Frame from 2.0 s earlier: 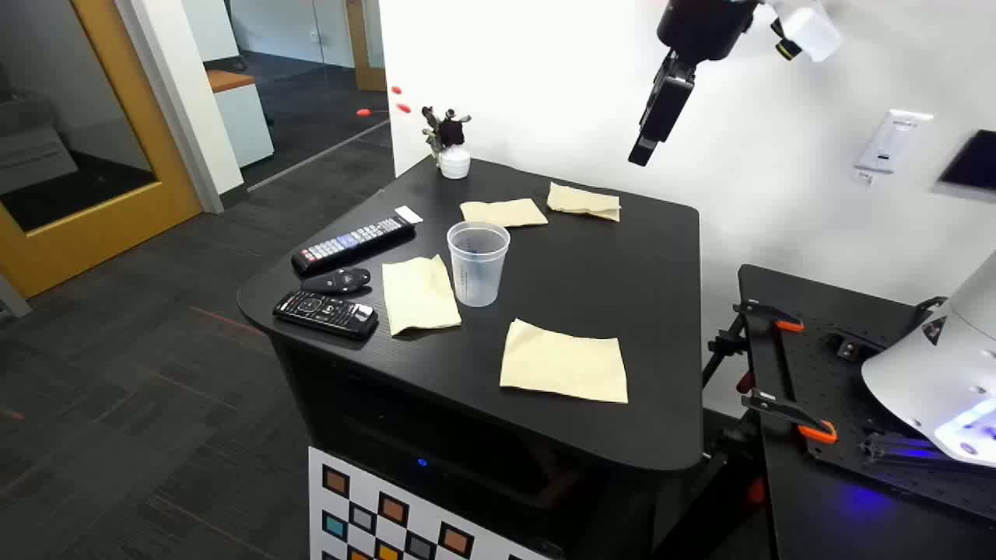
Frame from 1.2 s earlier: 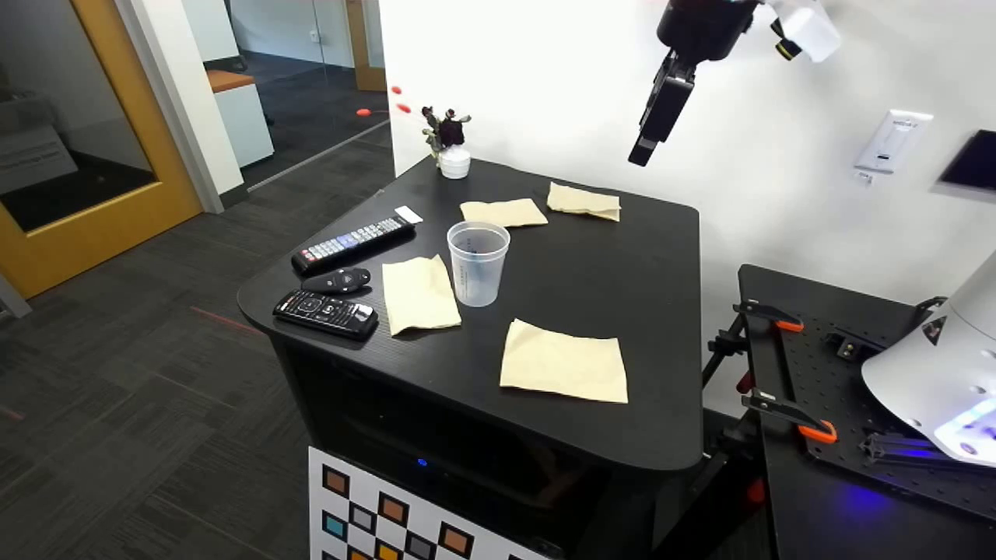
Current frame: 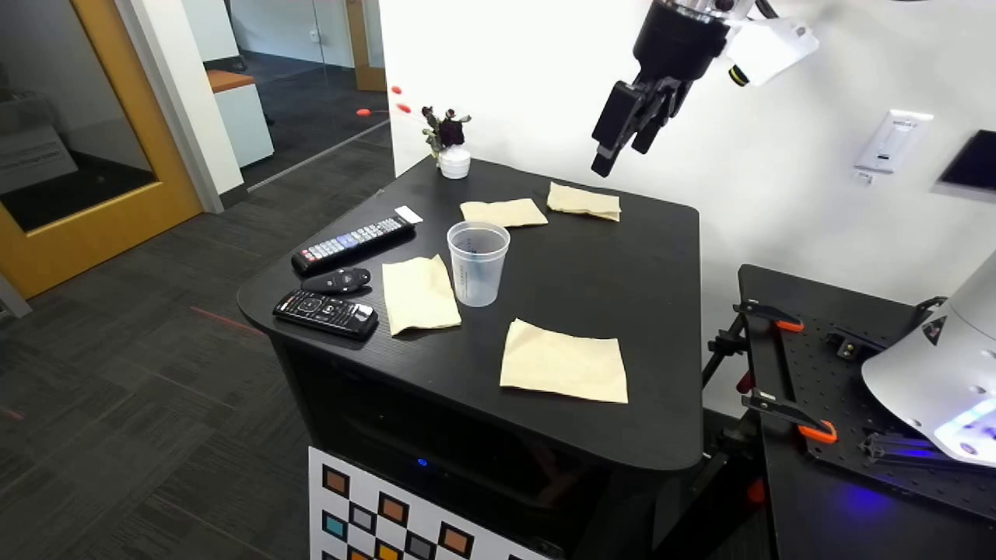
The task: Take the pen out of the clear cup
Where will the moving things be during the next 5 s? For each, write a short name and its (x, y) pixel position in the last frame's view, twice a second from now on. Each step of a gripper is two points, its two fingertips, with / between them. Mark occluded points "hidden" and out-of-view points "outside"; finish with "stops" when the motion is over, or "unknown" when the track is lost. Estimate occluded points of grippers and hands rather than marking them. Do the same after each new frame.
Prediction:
gripper: (635, 149)/(600, 170) (616, 163)/(569, 174) (598, 173)/(543, 176) (578, 179)/(519, 177) (563, 186)/(502, 183) (562, 186)/(501, 183) (564, 201)/(502, 196) (551, 201)/(488, 197) (536, 203)/(475, 198) (521, 210)/(468, 207) (506, 220)/(460, 217)

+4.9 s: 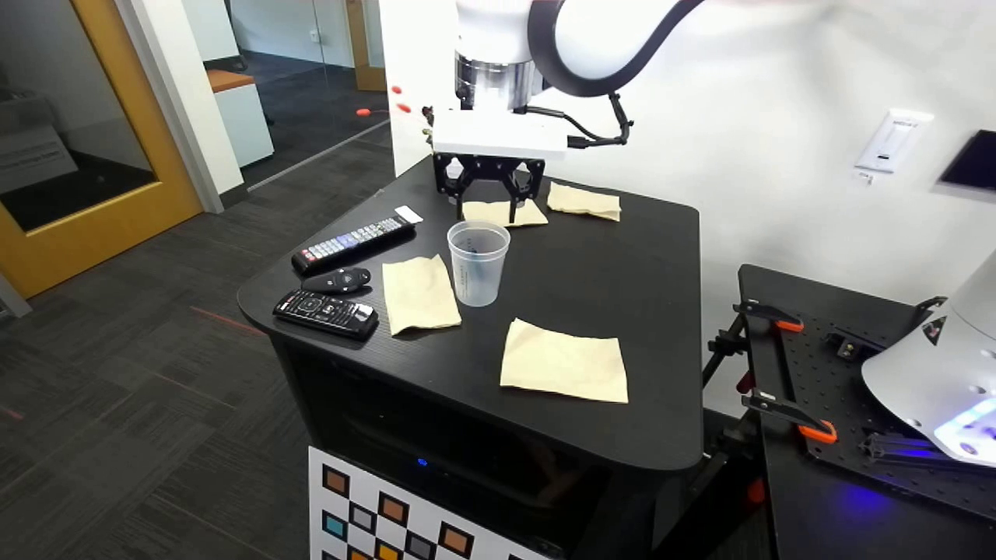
blue pen: (473, 269) (473, 269) (473, 269) (473, 269) (473, 269) (473, 269) (473, 269) (474, 269) (487, 236) (503, 195) (518, 154)
gripper: (508, 218)/(461, 215) (494, 227)/(458, 224) (490, 228)/(460, 226) (490, 230)/(460, 227) (490, 235)/(461, 232) (492, 245)/(462, 242) (489, 254)/(468, 253) (483, 256)/(475, 256) (477, 231)/(469, 230) (486, 181)/(478, 179) (530, 142)/(522, 140)

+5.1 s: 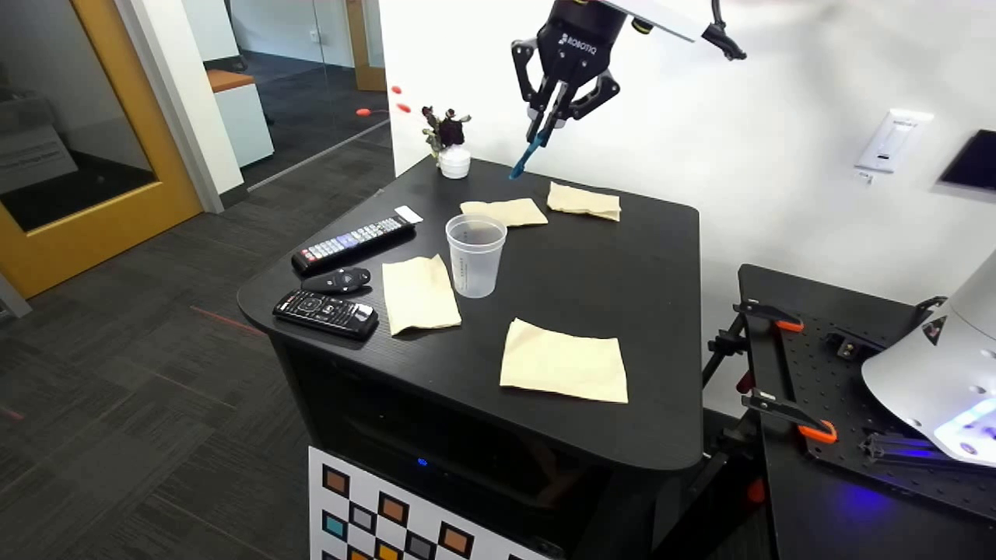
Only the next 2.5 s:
blue pen: (528, 152) (577, 165) (596, 182) (594, 208) (593, 233) (591, 254)
gripper: (538, 142)/(530, 139) (585, 161)/(578, 159) (599, 183)/(592, 181) (598, 202)/(593, 200) (596, 213)/(582, 206) (604, 211)/(567, 194)

